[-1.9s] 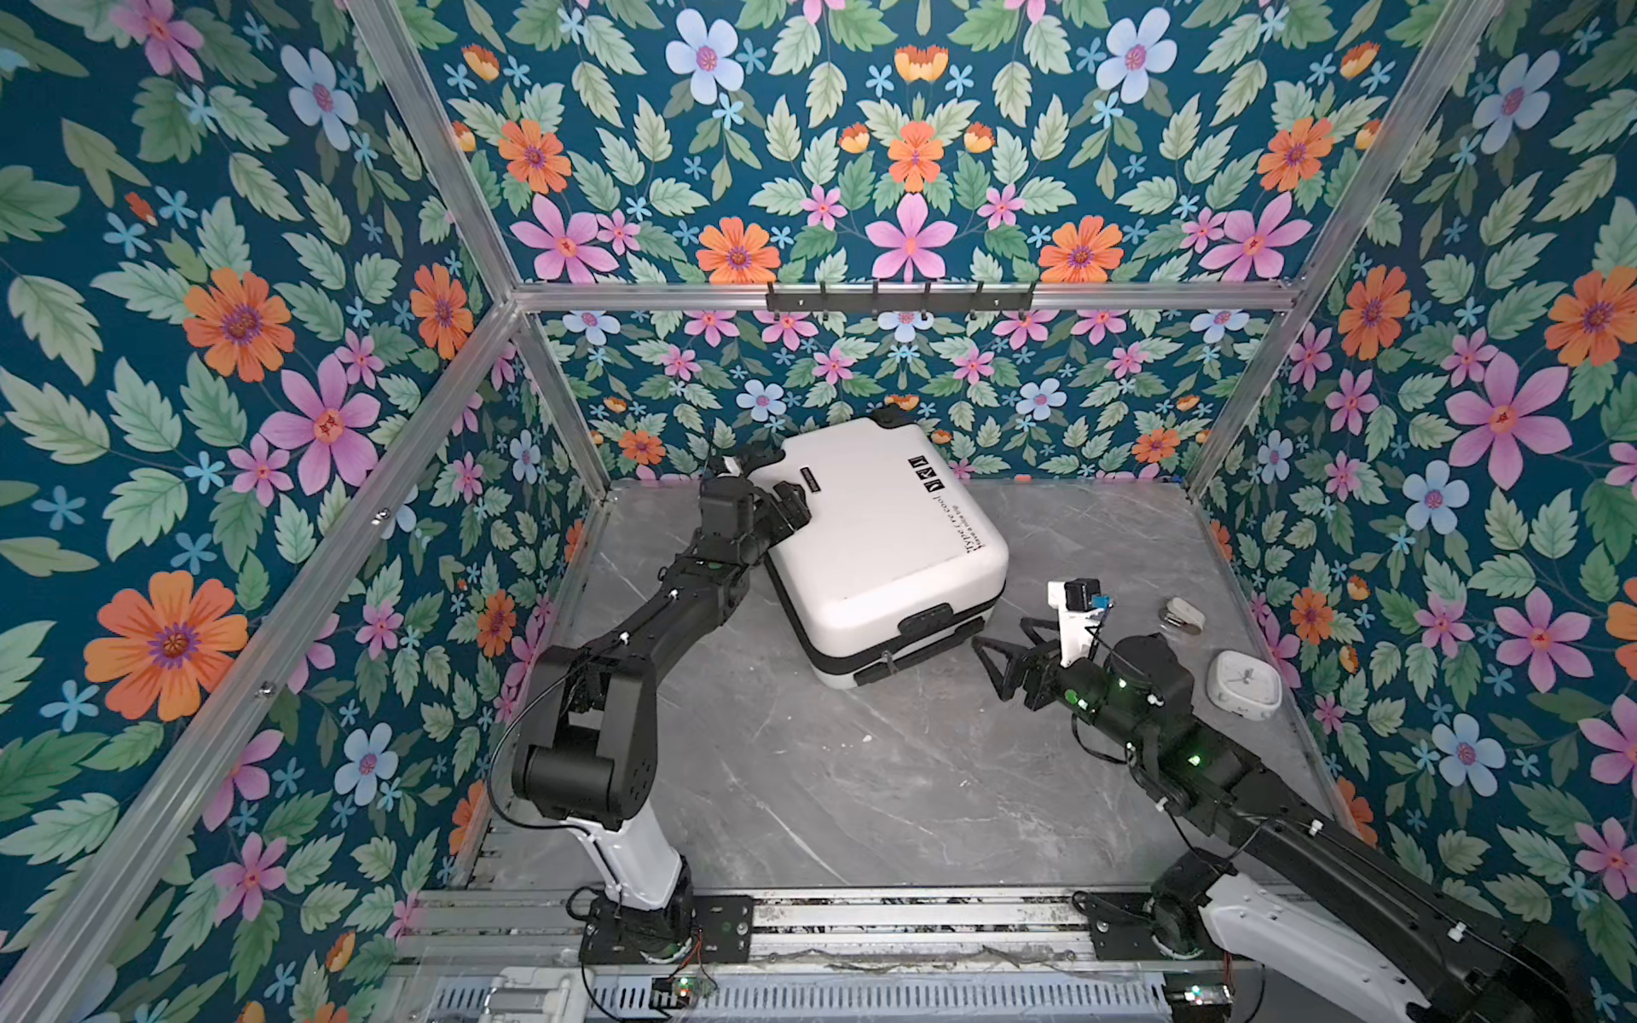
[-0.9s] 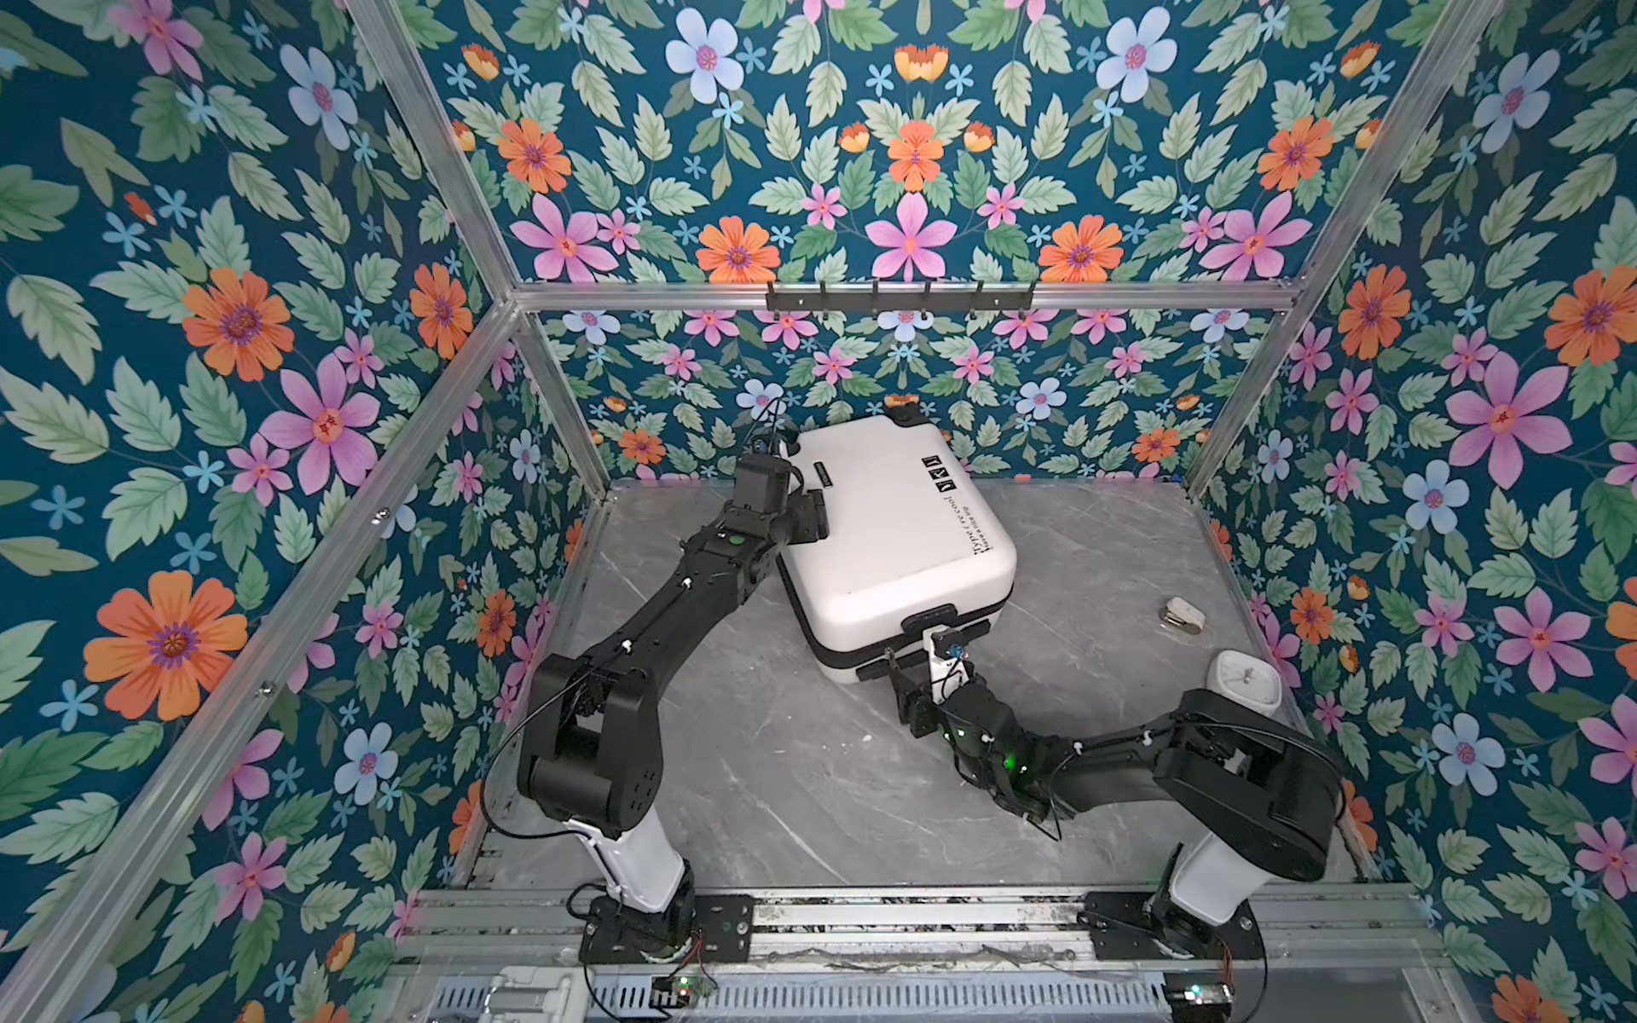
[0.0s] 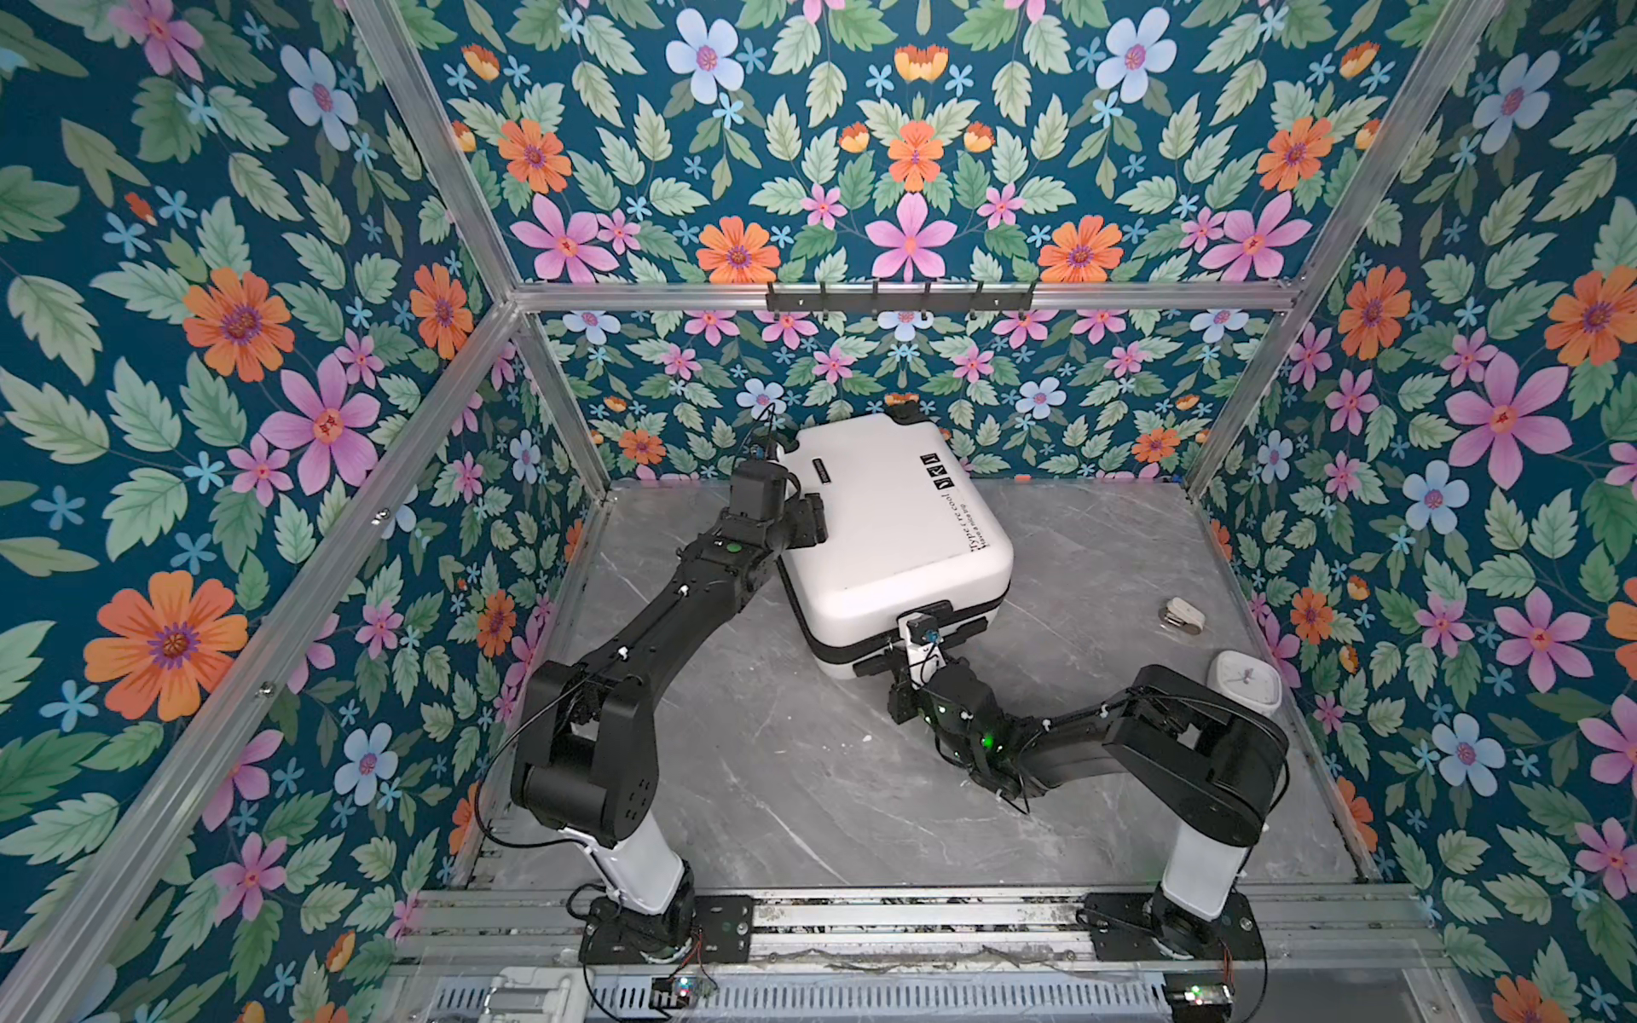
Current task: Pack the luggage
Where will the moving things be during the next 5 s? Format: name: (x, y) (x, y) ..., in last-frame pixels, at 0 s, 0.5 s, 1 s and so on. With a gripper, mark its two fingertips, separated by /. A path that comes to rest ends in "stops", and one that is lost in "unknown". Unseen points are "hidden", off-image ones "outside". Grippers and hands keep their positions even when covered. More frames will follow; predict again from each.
white hard-shell suitcase: (890, 542) (899, 542) (907, 542) (912, 543) (922, 544) (918, 547) (921, 558) stops
robot's left gripper: (787, 512)/(829, 507) (789, 511)/(827, 506) (794, 511)/(825, 507) (796, 509)/(823, 505) (797, 508)/(828, 503) (799, 461)/(857, 465) (784, 458)/(841, 458) (795, 480)/(841, 479) (752, 493)/(798, 484) (781, 487)/(816, 474) (778, 493)/(809, 478)
robot's right gripper: (892, 648)/(892, 648) (908, 654)/(909, 653) (934, 654)/(935, 654) (939, 659)/(940, 659) (964, 648)/(964, 648) (968, 654)/(968, 654) (979, 664)/(979, 664) stops

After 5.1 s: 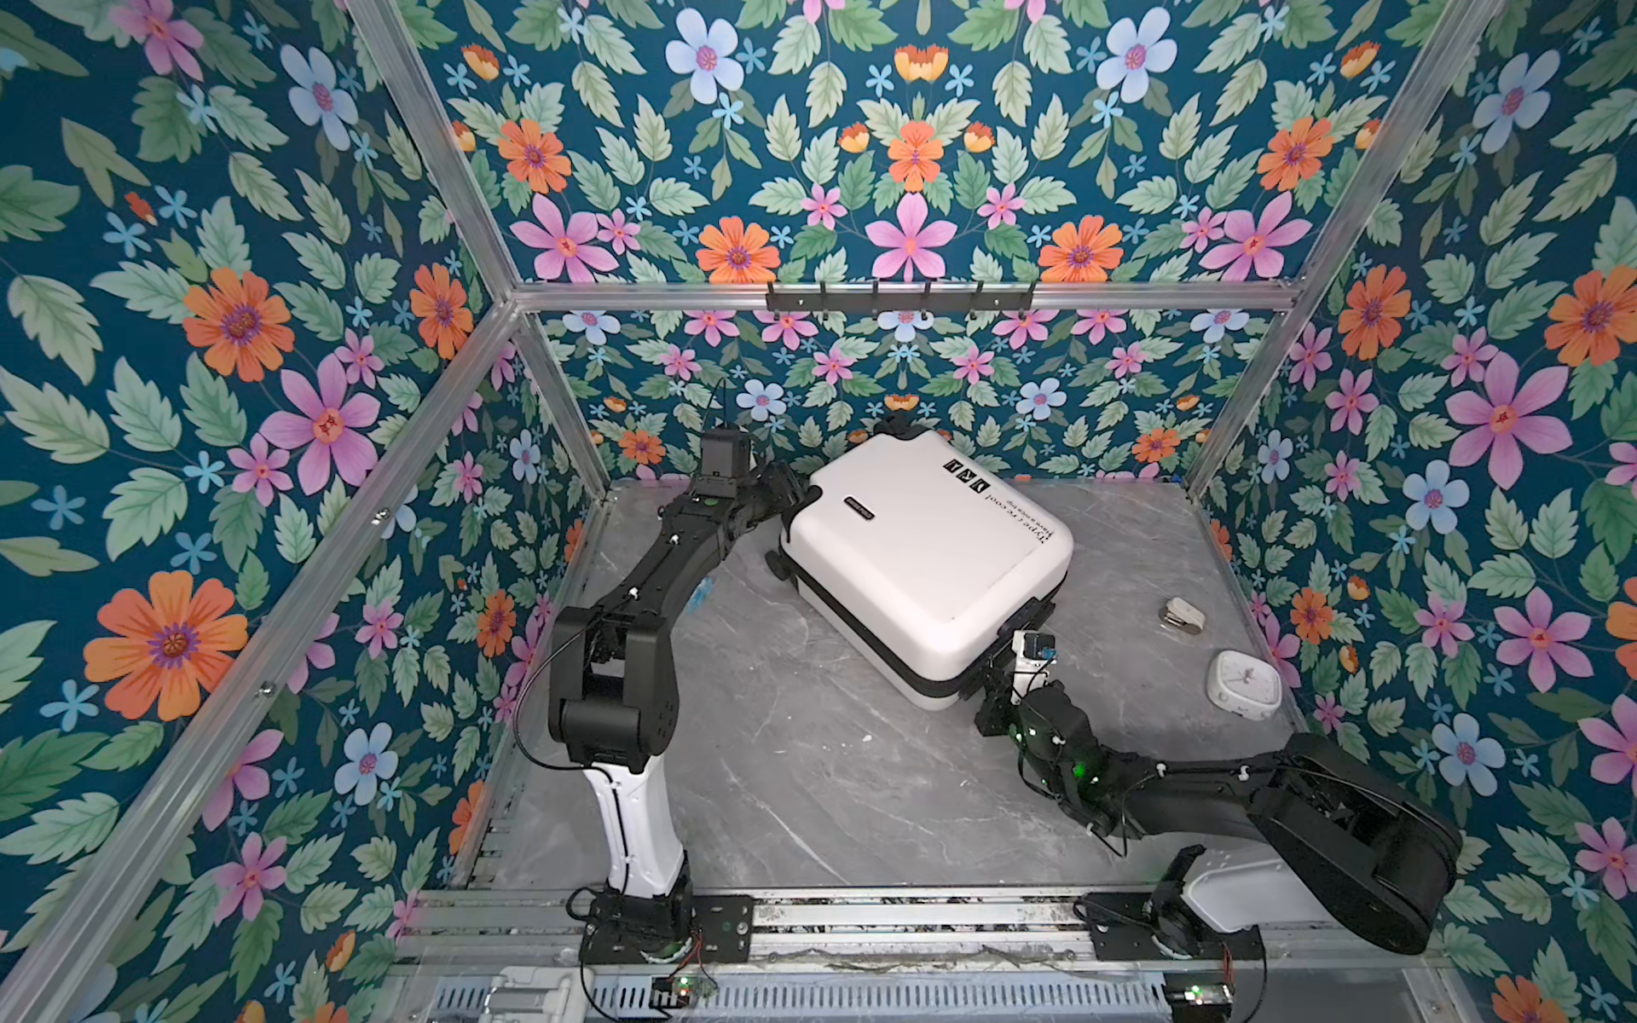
white hard-shell suitcase: (923, 563) (939, 557) (949, 555) (953, 555) (955, 556) (956, 559) (961, 555) (971, 545) (978, 545) (943, 553) (938, 549)
robot's left gripper: (780, 495)/(812, 479) (796, 494)/(812, 480) (802, 525)/(803, 524) (834, 504)/(875, 494) (844, 465)/(895, 474) (860, 475)/(904, 486) (864, 493)/(901, 500) (852, 477)/(886, 481) (857, 483)/(888, 482) (809, 484)/(844, 479) (789, 554)/(832, 555)
robot's right gripper: (985, 670)/(985, 670) (986, 670)/(986, 670) (998, 664)/(998, 664) (1003, 670)/(1003, 670) (986, 672)/(987, 672) (977, 674)/(977, 674) (1005, 676)/(1005, 676) (1021, 650)/(1021, 650) (1049, 639)/(1049, 639) (973, 671)/(973, 671) (902, 674)/(902, 674)

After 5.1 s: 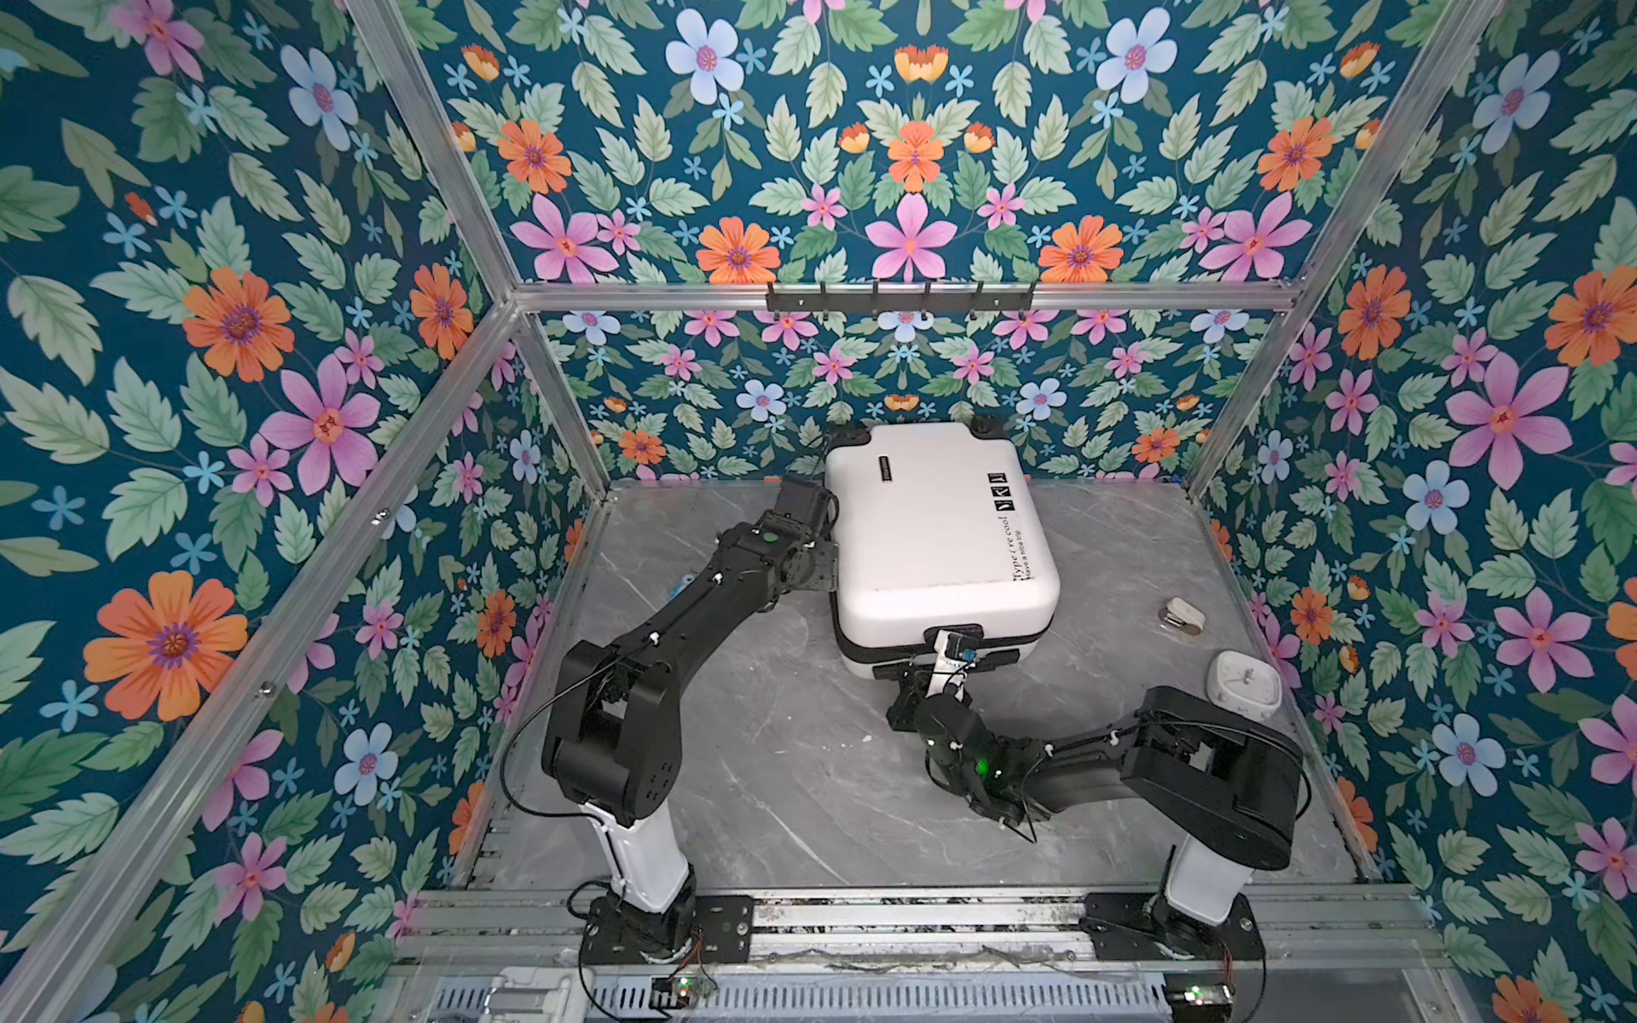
white hard-shell suitcase: (939, 547) (957, 550) (944, 567) (933, 580) (925, 585) (924, 585) (933, 578) (934, 574) (919, 570) (900, 571) (886, 573)
robot's left gripper: (801, 566)/(843, 568) (845, 529)/(901, 534) (957, 517)/(1013, 539) (1010, 499)/(1059, 542) (1002, 512)/(1047, 546) (970, 514)/(1001, 531) (965, 502)/(986, 513) (950, 497)/(972, 508) (914, 496)/(938, 506) (818, 540)/(869, 546) (755, 621)/(792, 604)
robot's right gripper: (902, 670)/(903, 670) (908, 675)/(909, 675) (908, 712)/(908, 712) (917, 723)/(918, 723) (935, 733)/(935, 733) (972, 714)/(972, 714) (999, 689)/(999, 689) (1008, 689)/(1049, 701) (1085, 610)/(1139, 634) (1037, 513)/(1066, 537) (989, 553)/(1012, 567)

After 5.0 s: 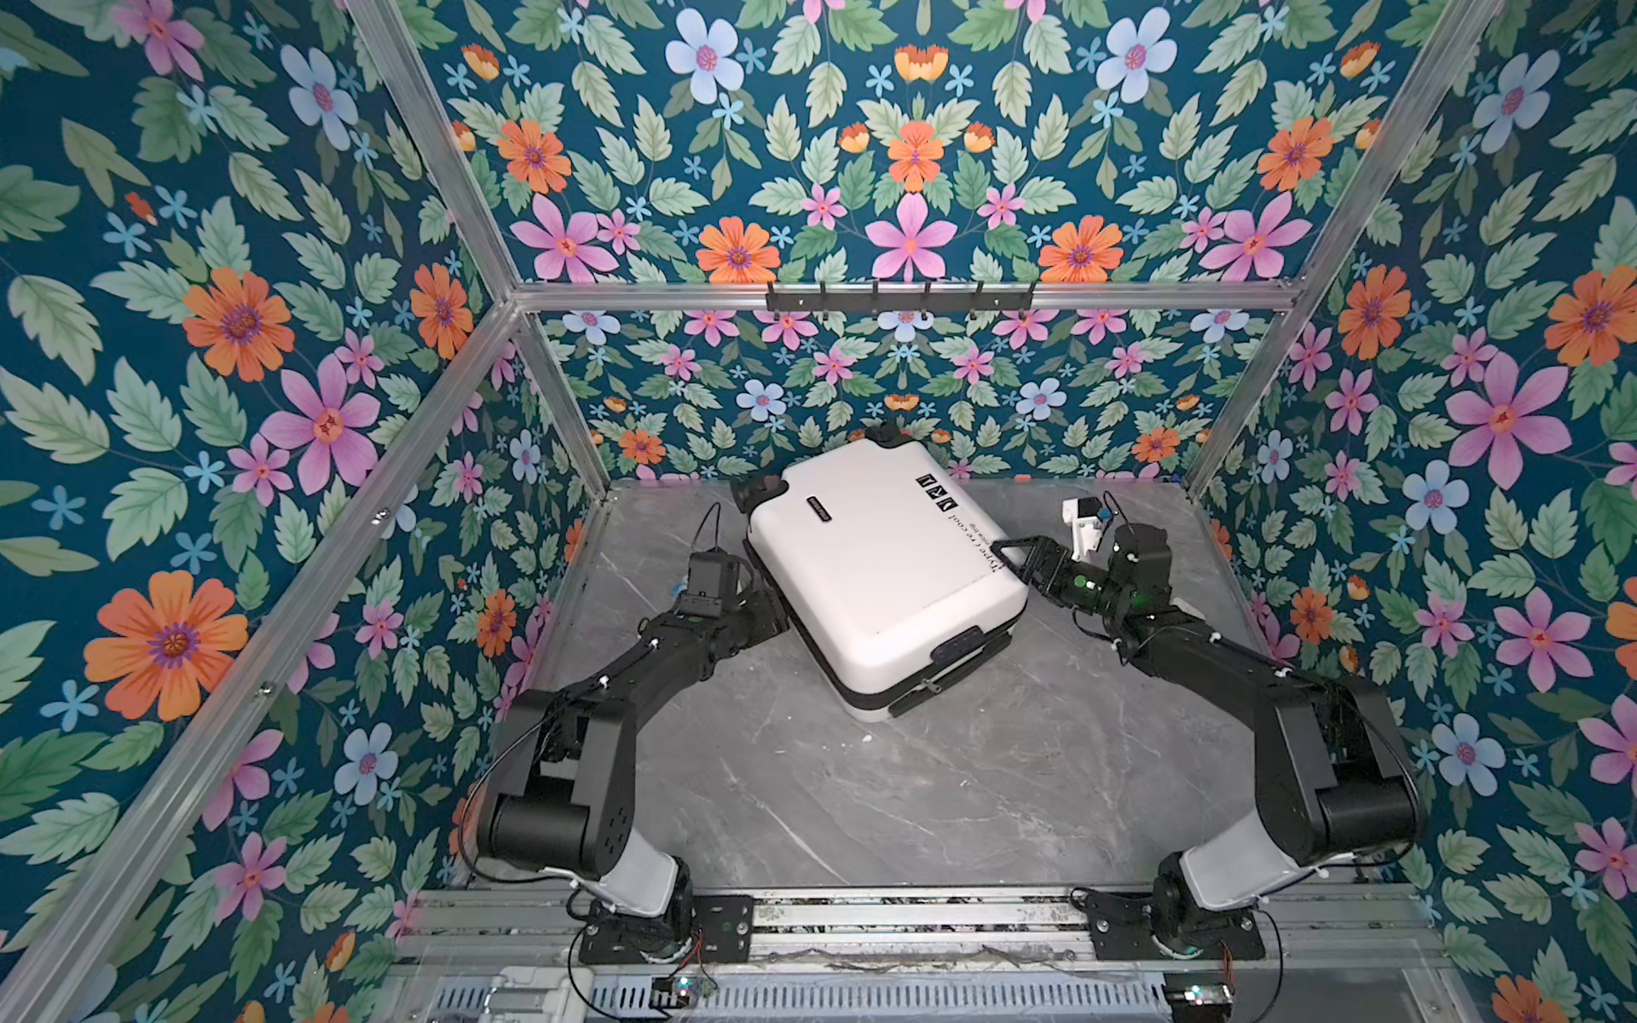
white hard-shell suitcase: (885, 573) (895, 575) (905, 581) (915, 560) (903, 540) stops
robot's left gripper: (754, 623)/(792, 606) (766, 580)/(802, 566) (749, 637)/(785, 626) (791, 642)/(826, 635) (751, 628)/(777, 620) (814, 663)/(829, 665) (827, 637)/(835, 639) stops
robot's right gripper: (993, 547)/(1016, 562) (975, 620)/(1005, 627) (1009, 627)/(1048, 636) (997, 609)/(1028, 624) (921, 635)/(948, 639) (1017, 636)/(1057, 641) (1027, 672)/(1069, 675) (1024, 666)/(1065, 669) (1023, 665)/(1061, 668) (1006, 649)/(1045, 647) (976, 644)/(1014, 639)

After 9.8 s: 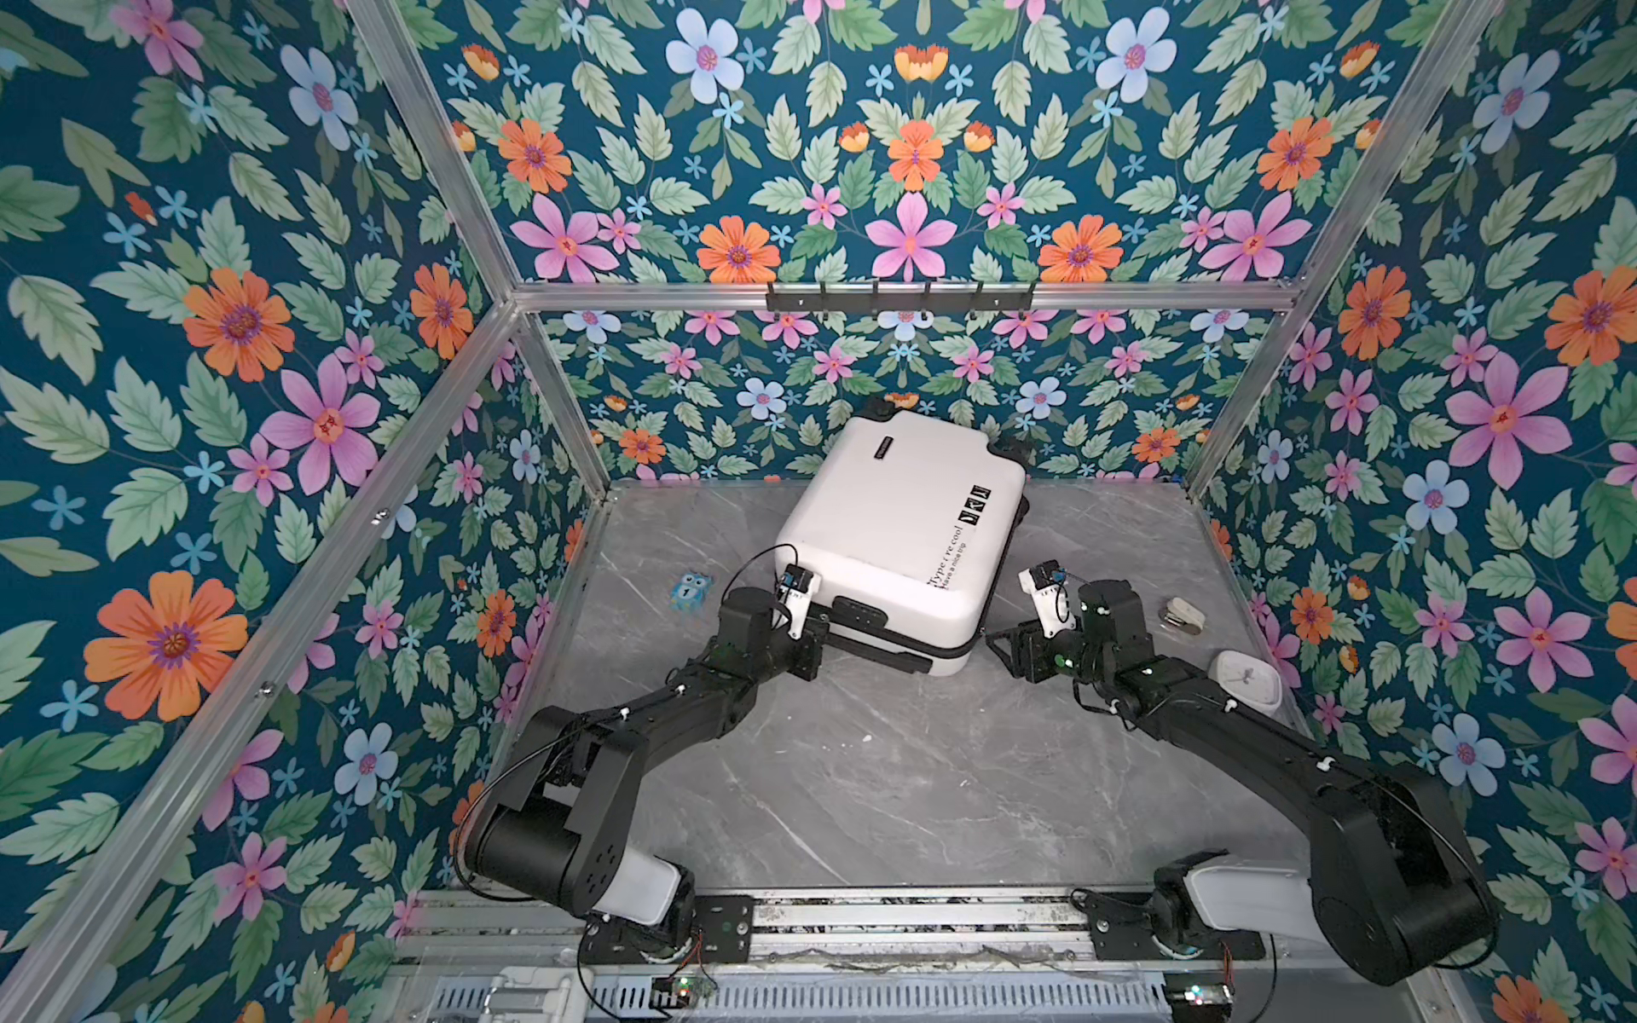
white hard-shell suitcase: (900, 540) (893, 542) (887, 540) (883, 540) (881, 540) (877, 540) (874, 540) (872, 540) stops
robot's left gripper: (830, 626)/(830, 626) (816, 627)/(816, 627) (812, 624)/(812, 624) (806, 621)/(806, 621) (806, 621)/(806, 621) (804, 619)/(804, 619) (799, 616)/(799, 616) (795, 615)/(795, 615) (804, 624)/(804, 624) (829, 642)/(829, 642) (840, 633)/(841, 633)
robot's right gripper: (987, 639)/(1017, 627) (970, 669)/(1000, 656) (953, 655)/(979, 643) (953, 644)/(969, 635) (953, 640)/(964, 633) (937, 649)/(950, 636) (931, 648)/(937, 640) (935, 641)/(936, 640) (943, 643)/(943, 643) (947, 639)/(947, 639) (952, 633)/(952, 633)

